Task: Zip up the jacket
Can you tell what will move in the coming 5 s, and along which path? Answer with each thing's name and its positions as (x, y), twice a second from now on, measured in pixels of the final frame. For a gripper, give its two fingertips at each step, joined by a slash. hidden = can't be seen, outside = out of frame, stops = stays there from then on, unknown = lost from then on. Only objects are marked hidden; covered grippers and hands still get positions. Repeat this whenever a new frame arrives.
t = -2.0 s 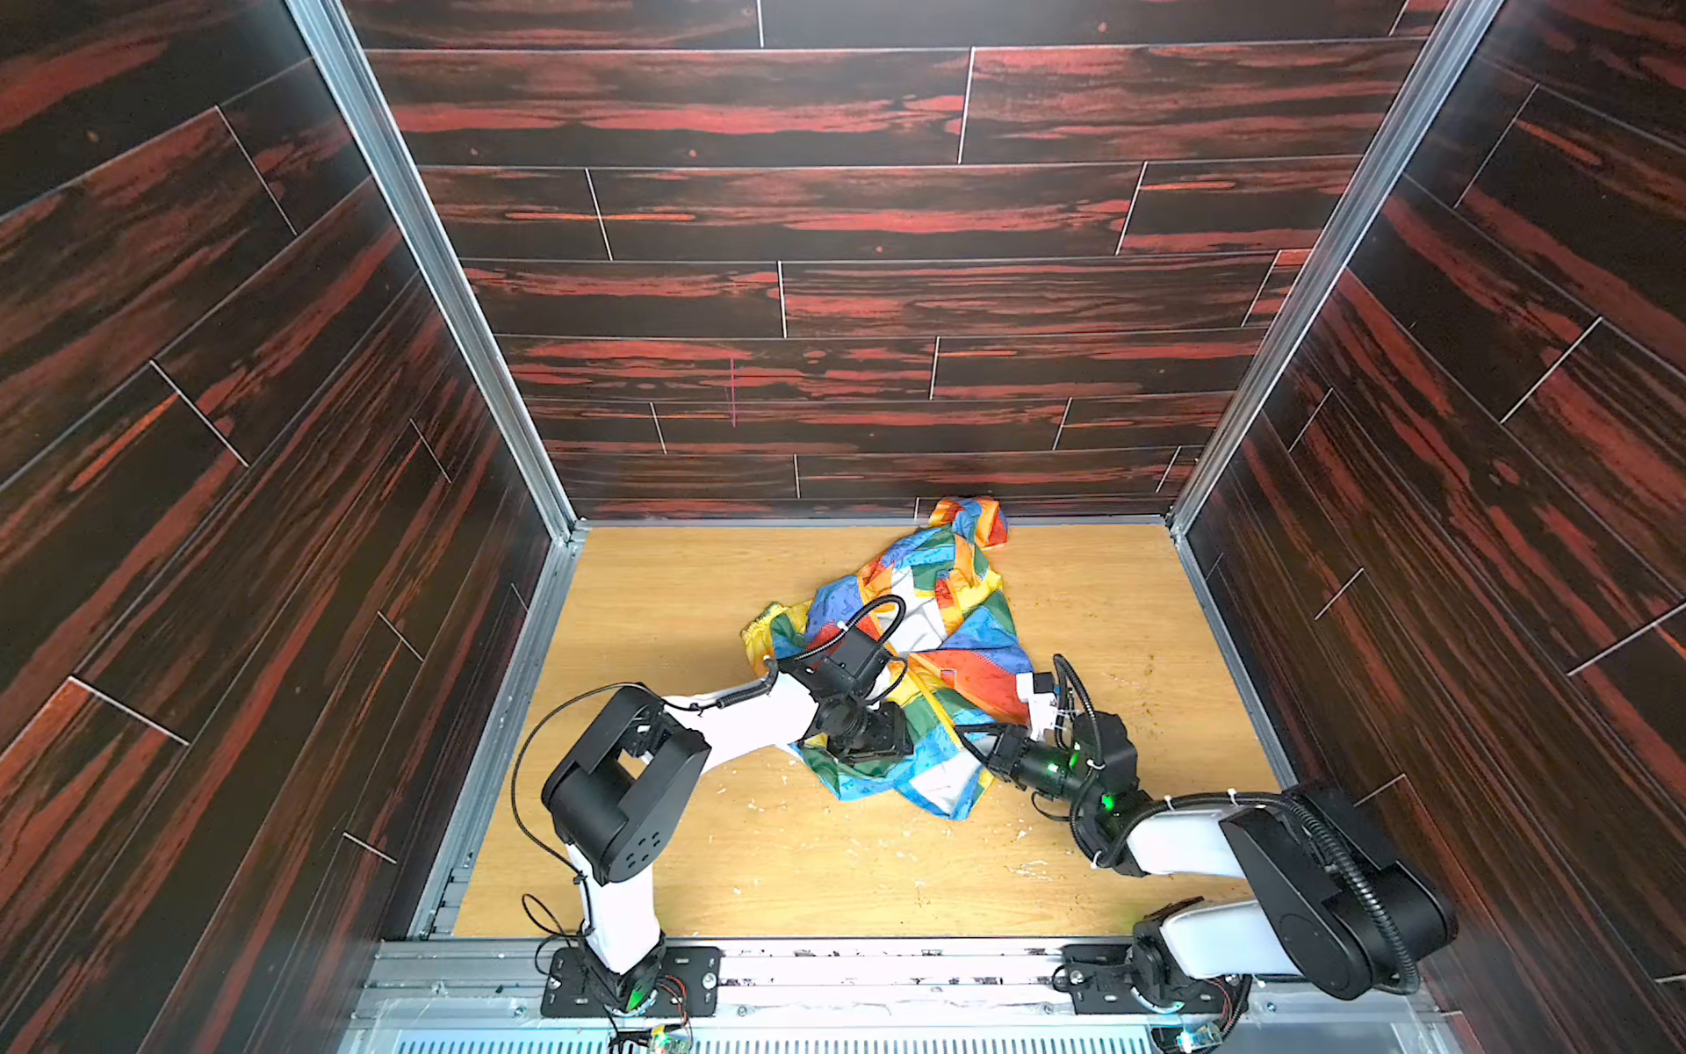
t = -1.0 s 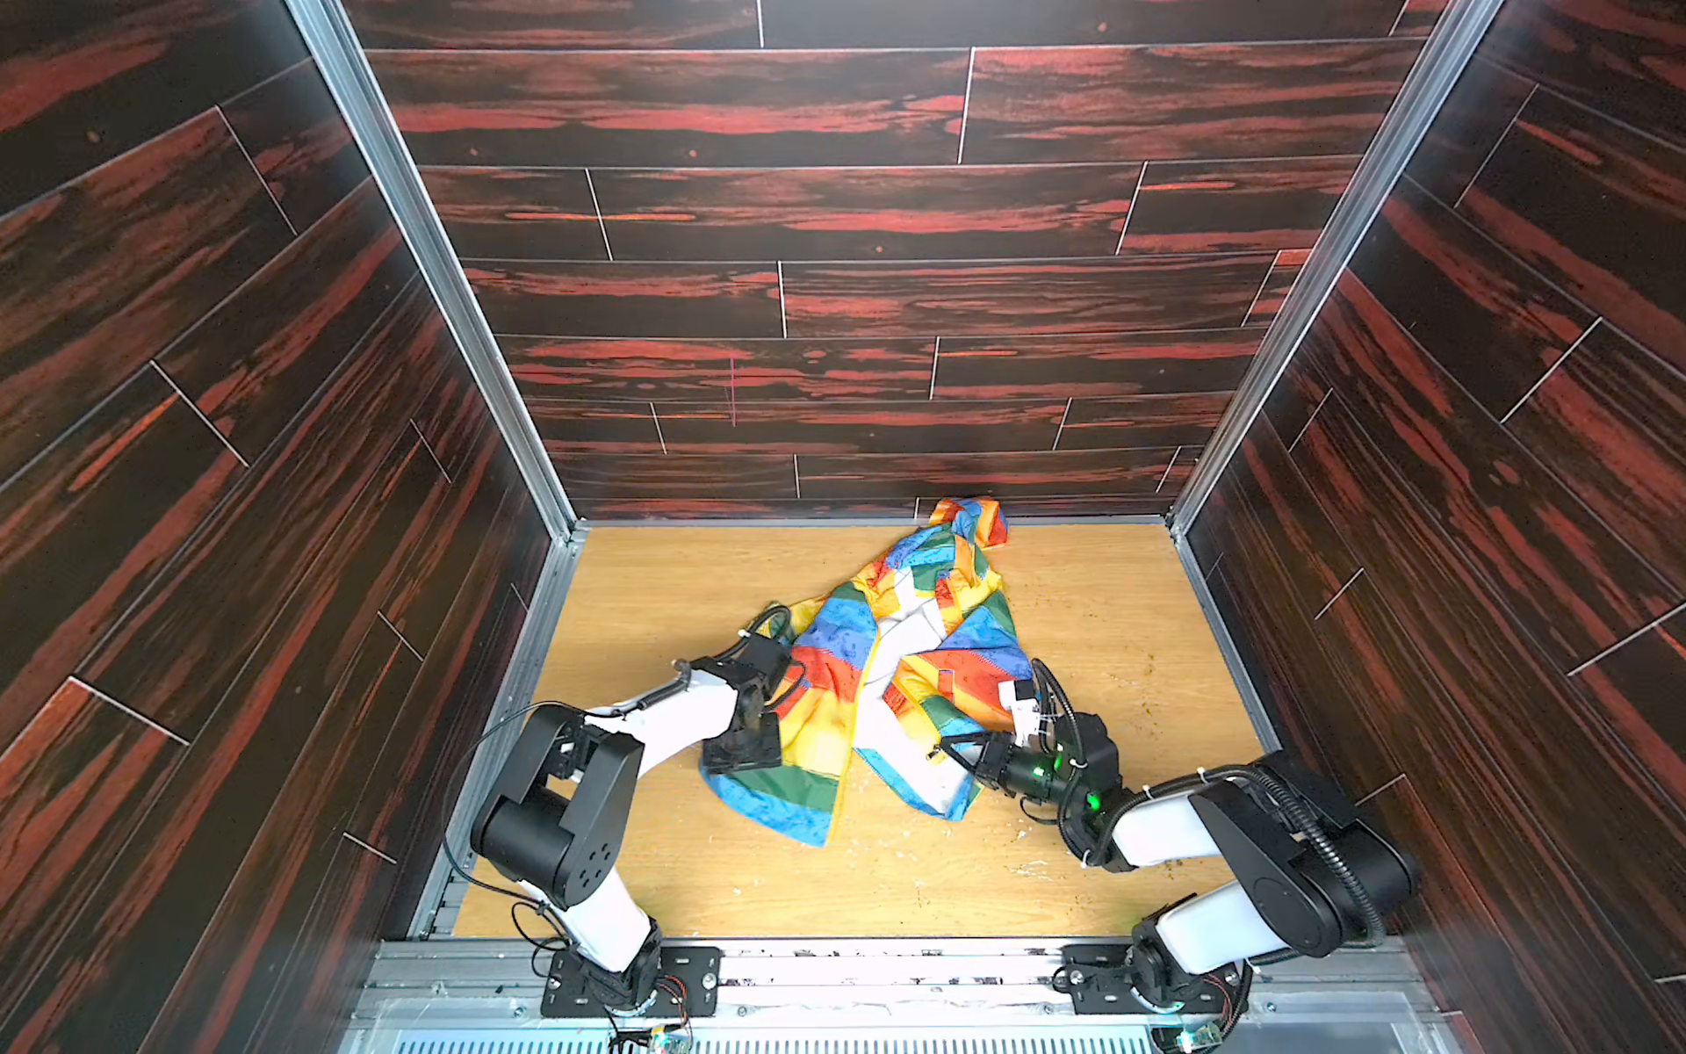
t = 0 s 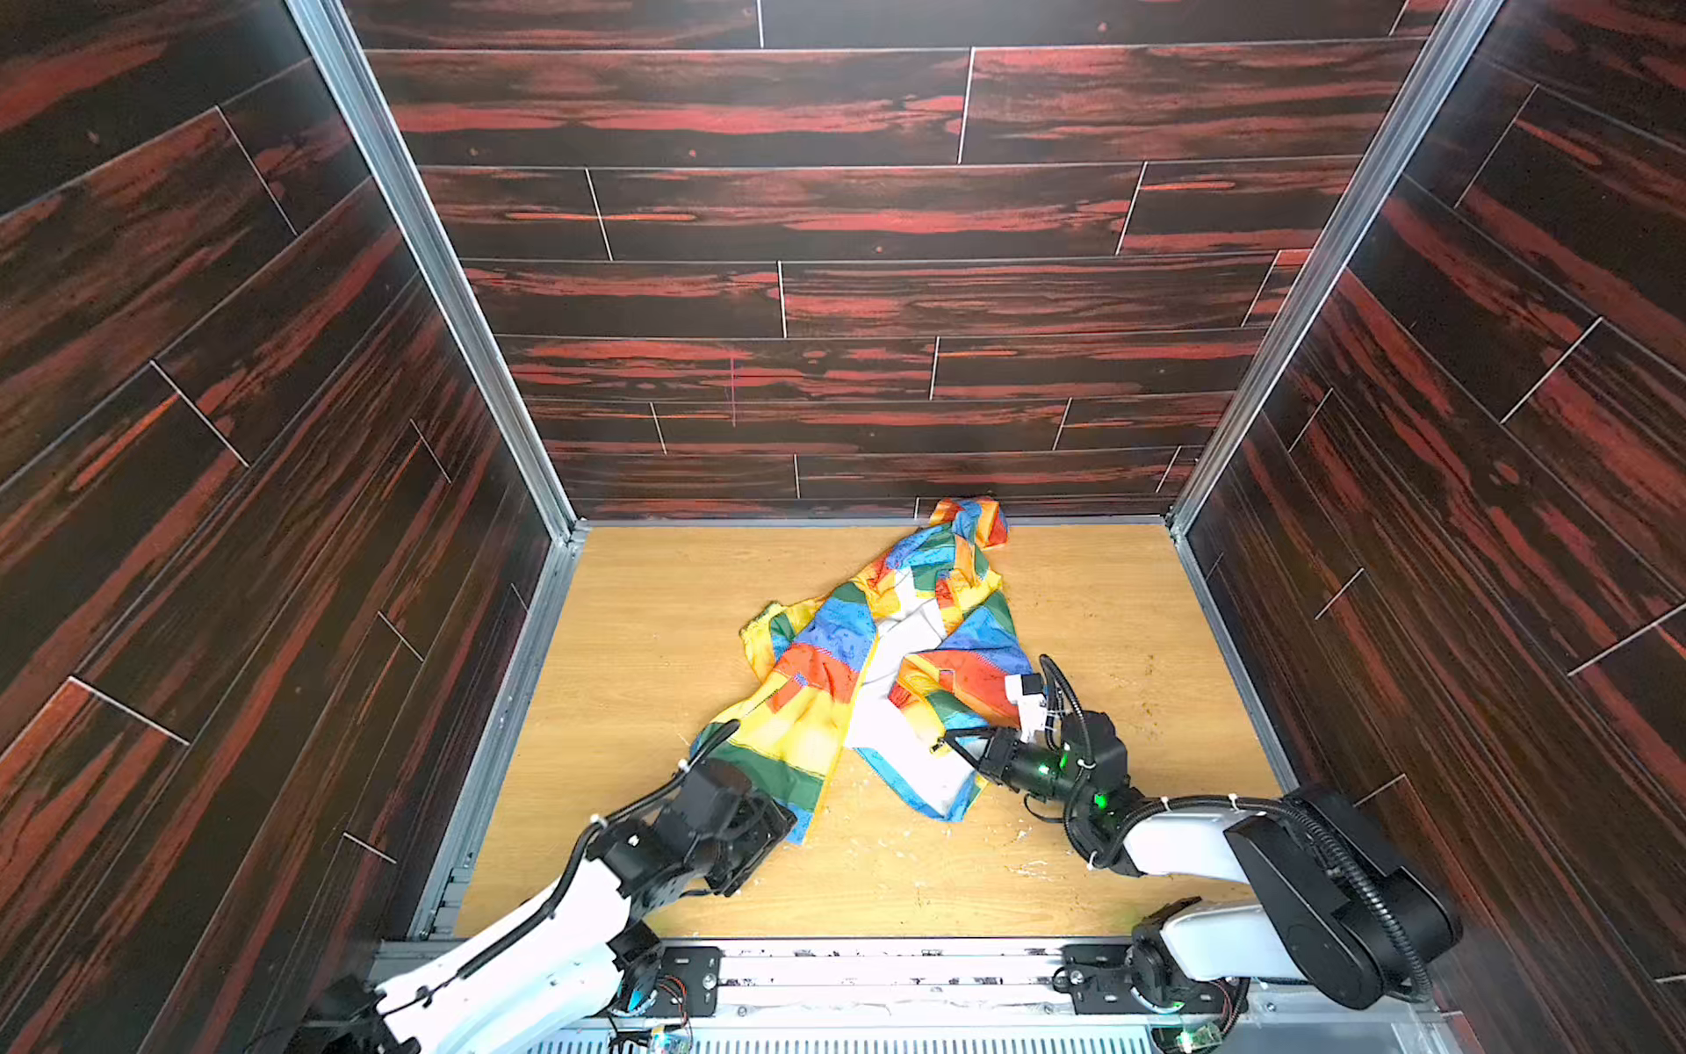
robot's left gripper: (758, 857)/(792, 819) (785, 846)/(807, 804) (782, 830)/(802, 791) (773, 814)/(797, 778) (815, 801)/(841, 771) (818, 782)/(846, 752) (815, 800)/(844, 767) (846, 806)/(868, 771) (852, 805)/(871, 783) (891, 795)/(899, 786) (865, 804)/(867, 803)

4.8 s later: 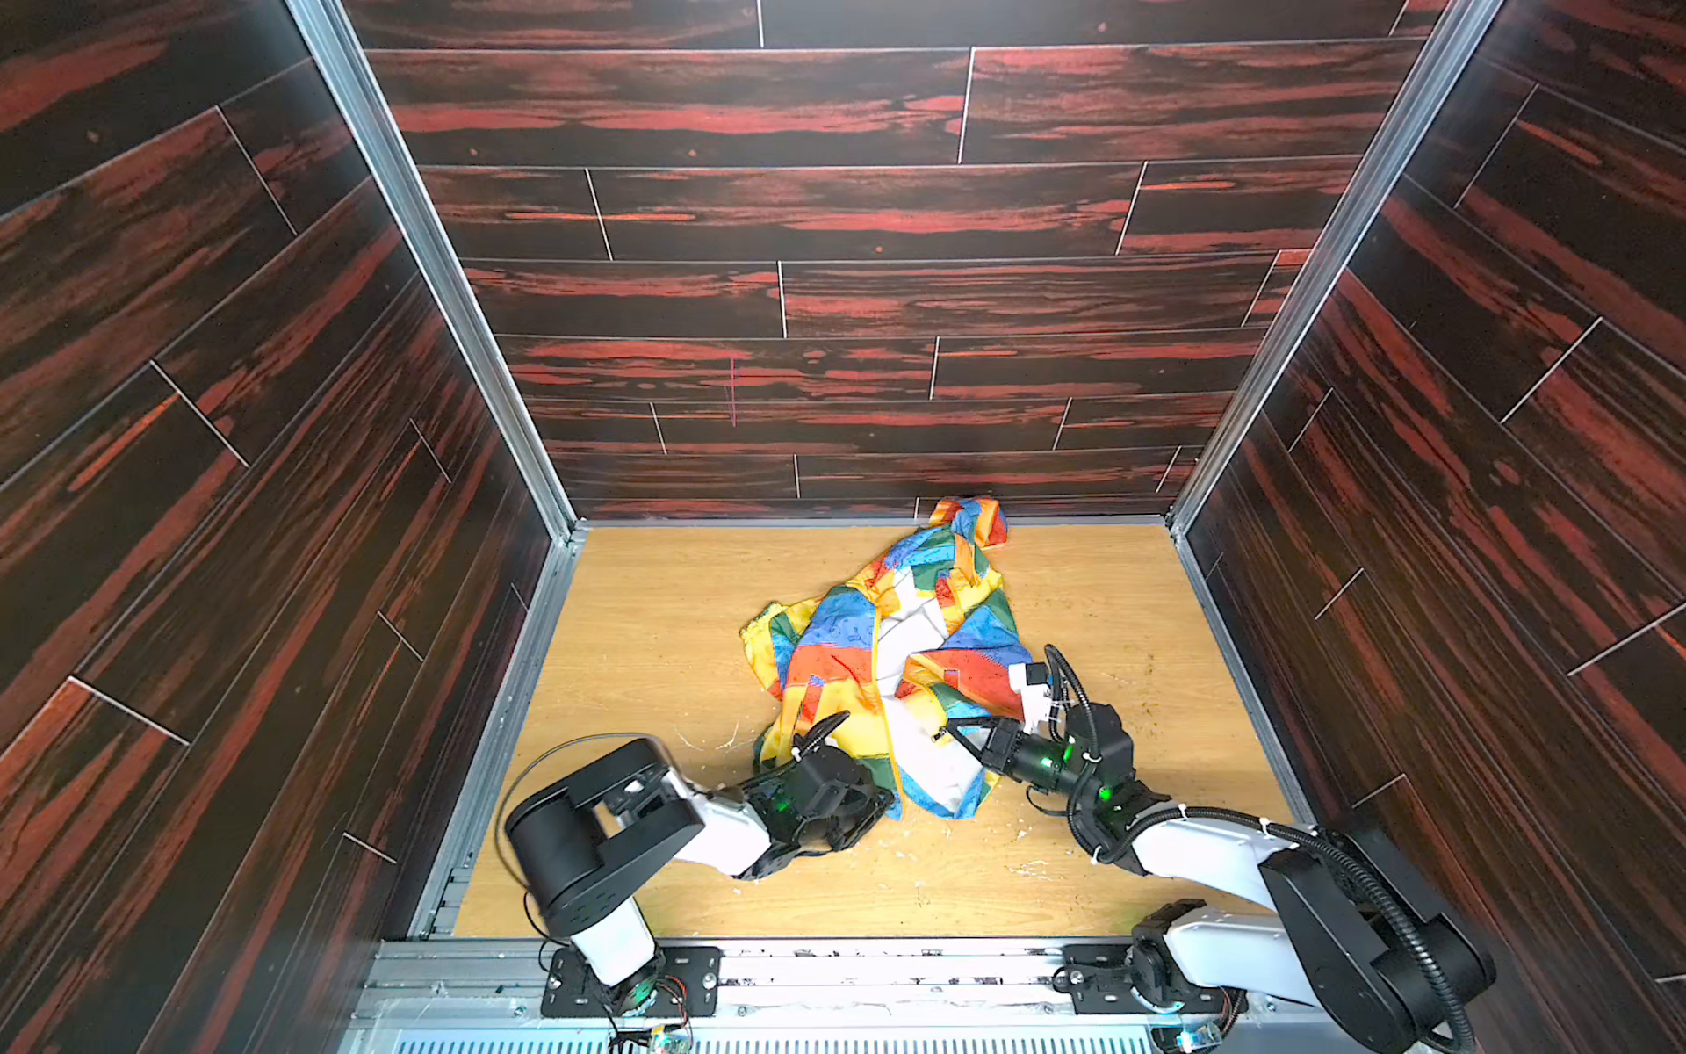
robot's left gripper: (889, 799)/(890, 798) (836, 809)/(846, 803) (848, 810)/(876, 800) (869, 813)/(881, 810) (873, 816)/(887, 813) (884, 827)/(901, 824) (891, 827)/(892, 827) (875, 821)/(877, 821) (867, 762)/(869, 762) (904, 779)/(905, 778) (896, 794)/(897, 793)
robot's right gripper: (948, 725)/(948, 726) (948, 725)/(948, 726) (947, 726)/(948, 726) (947, 726)/(948, 726) (947, 725)/(948, 726) (947, 725)/(948, 726) (947, 725)/(948, 726) (947, 726)/(948, 726) (917, 739)/(917, 739) (899, 738)/(900, 738) (890, 750)/(891, 751)

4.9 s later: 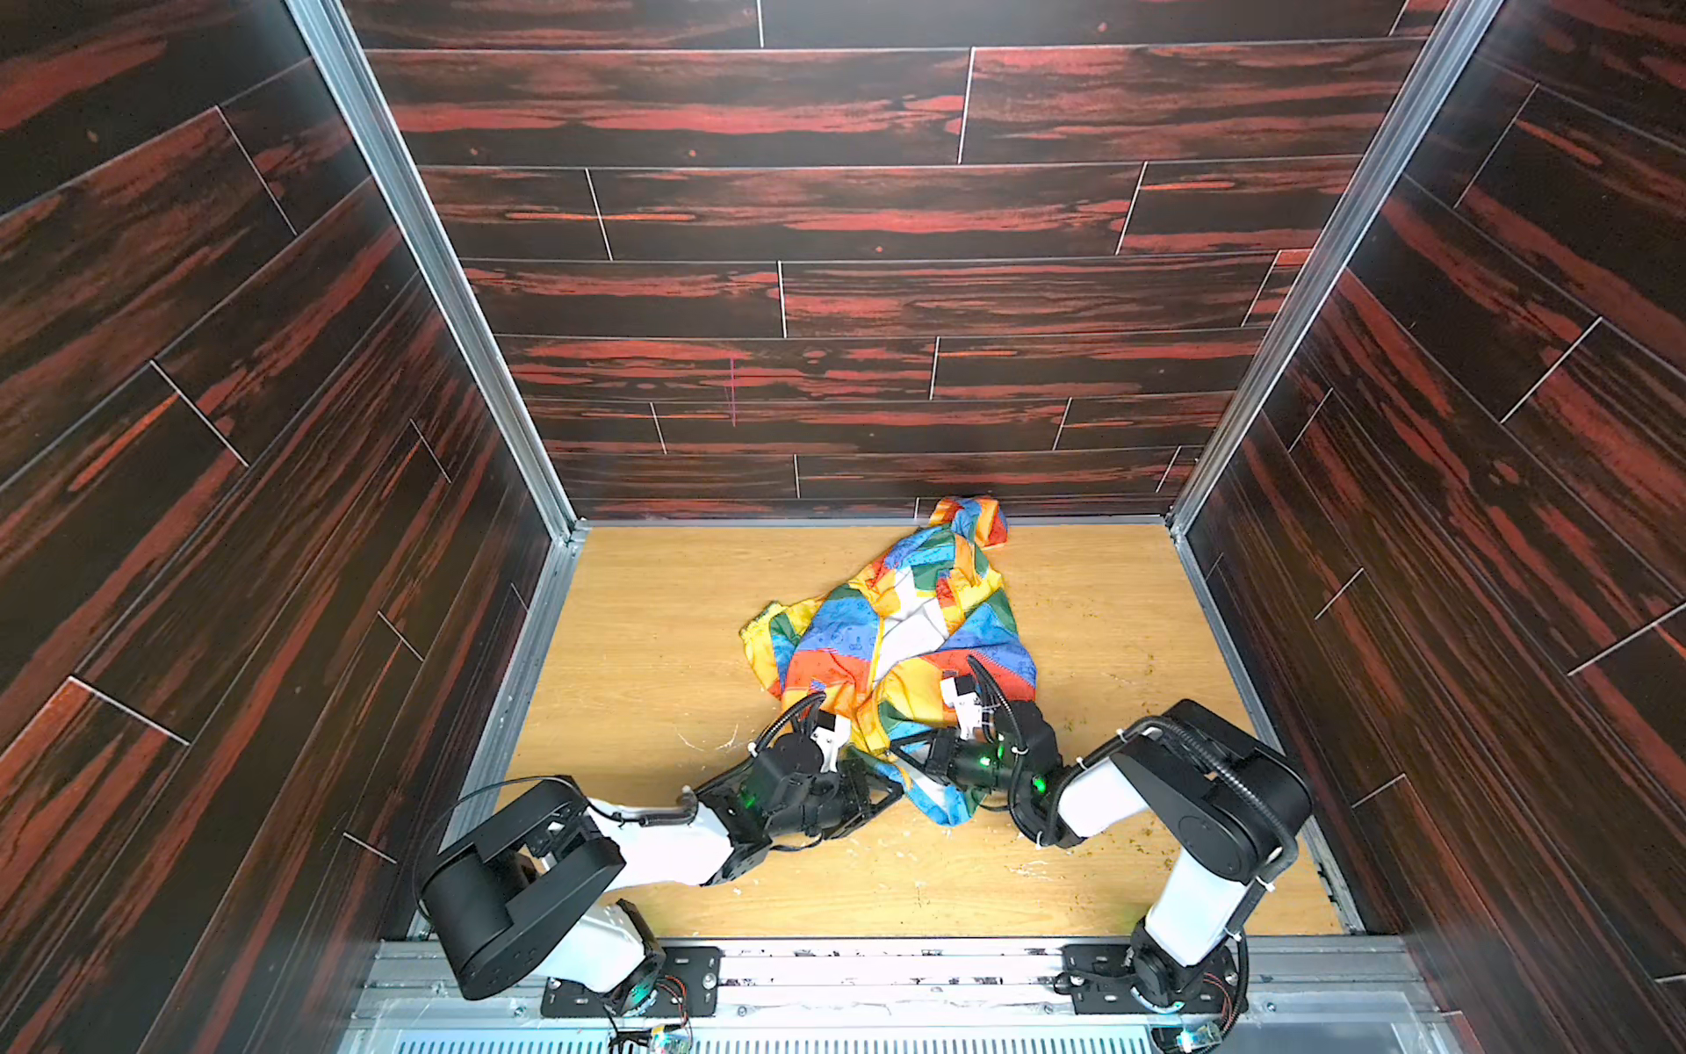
robot's left gripper: (901, 792)/(902, 791) (866, 815)/(867, 814) (848, 814)/(850, 812) (843, 799)/(845, 798) (838, 803)/(845, 798) (824, 809)/(851, 787) (802, 806)/(828, 782) (805, 808)/(830, 788) (820, 796)/(836, 784) (830, 797)/(838, 791) (835, 796)/(837, 795)
robot's right gripper: (892, 747)/(892, 747) (886, 760)/(887, 761) (878, 765)/(879, 766) (859, 771)/(860, 771) (839, 772)/(840, 772) stops

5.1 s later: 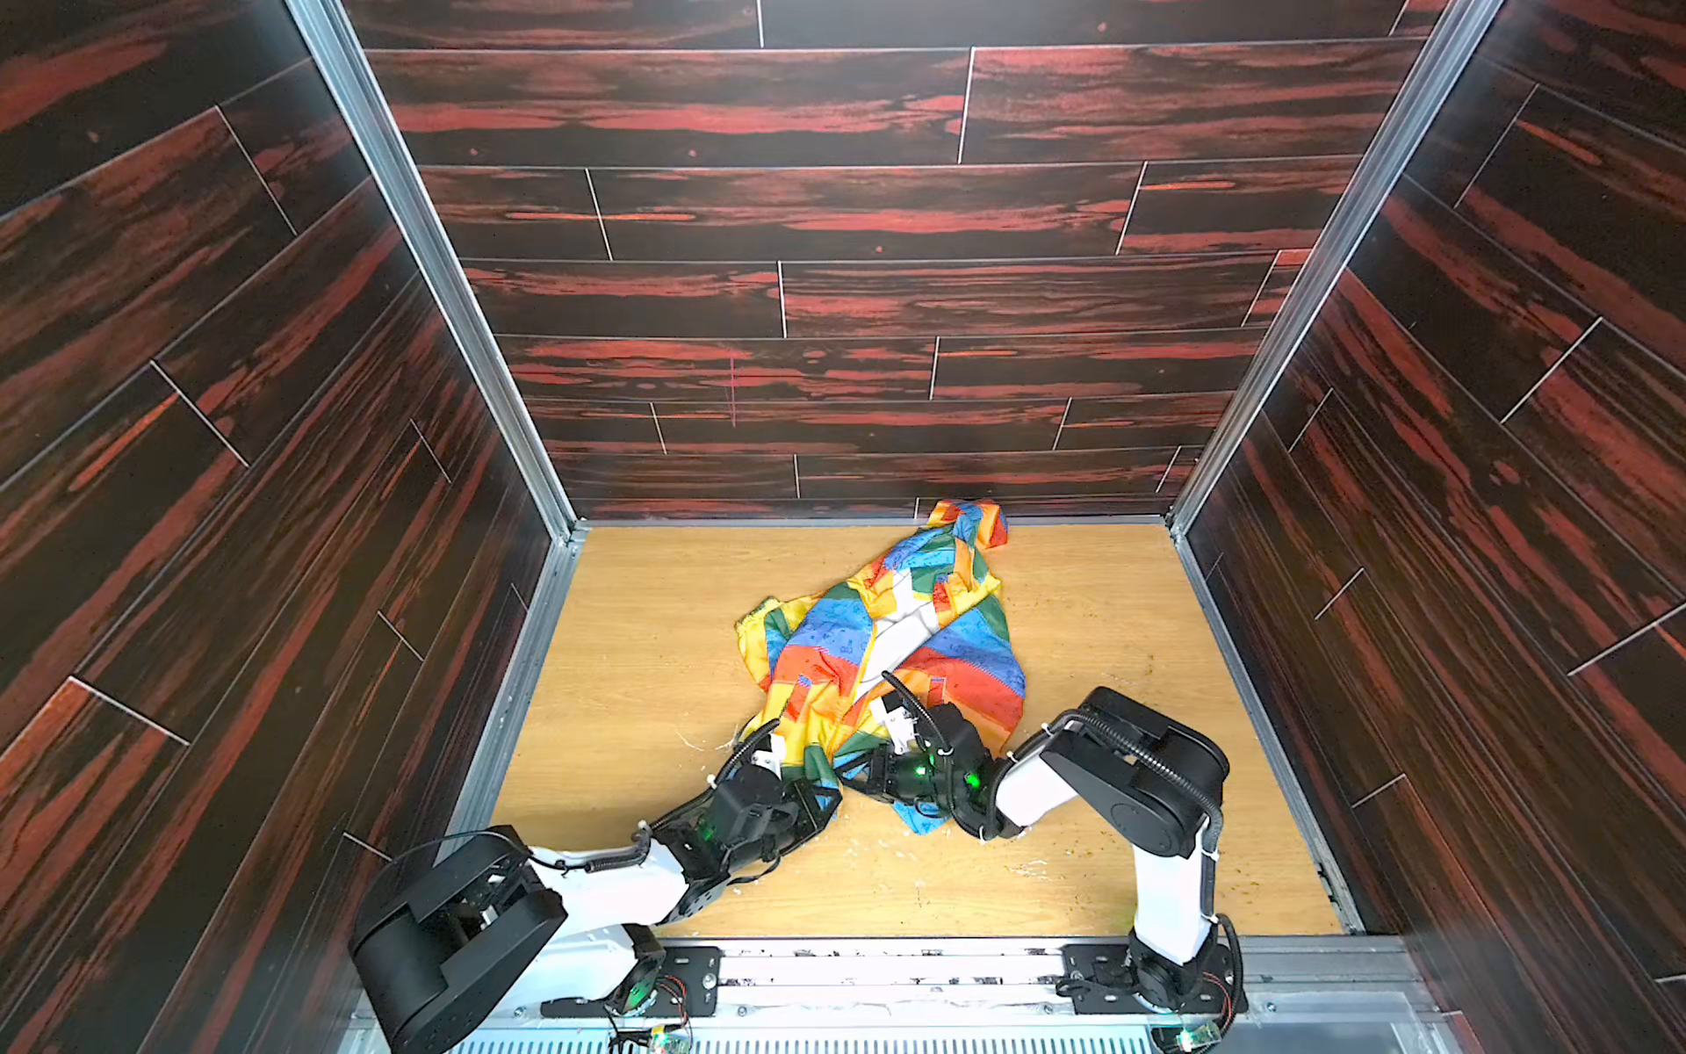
rainbow jacket: (890, 664) (890, 664) (891, 664) (893, 662) (890, 648) (895, 639) (898, 631) (912, 630) (914, 634) stops
robot's left gripper: (836, 798)/(839, 795) (839, 799)/(844, 796) (845, 801)/(848, 800) (854, 760)/(855, 759) (847, 599)/(849, 599) (867, 564)/(867, 563) (873, 542)/(873, 541) (902, 503)/(902, 503) (909, 496)/(910, 495) (965, 486)/(966, 486) (965, 497)/(966, 497)
robot's right gripper: (835, 776)/(835, 776) (835, 776)/(835, 776) (835, 776)/(836, 776) (865, 758)/(866, 758) (910, 669)/(911, 669) (939, 617)/(939, 617) (949, 596)/(948, 596) (1017, 551)/(1017, 549) (995, 533)/(995, 532) stops

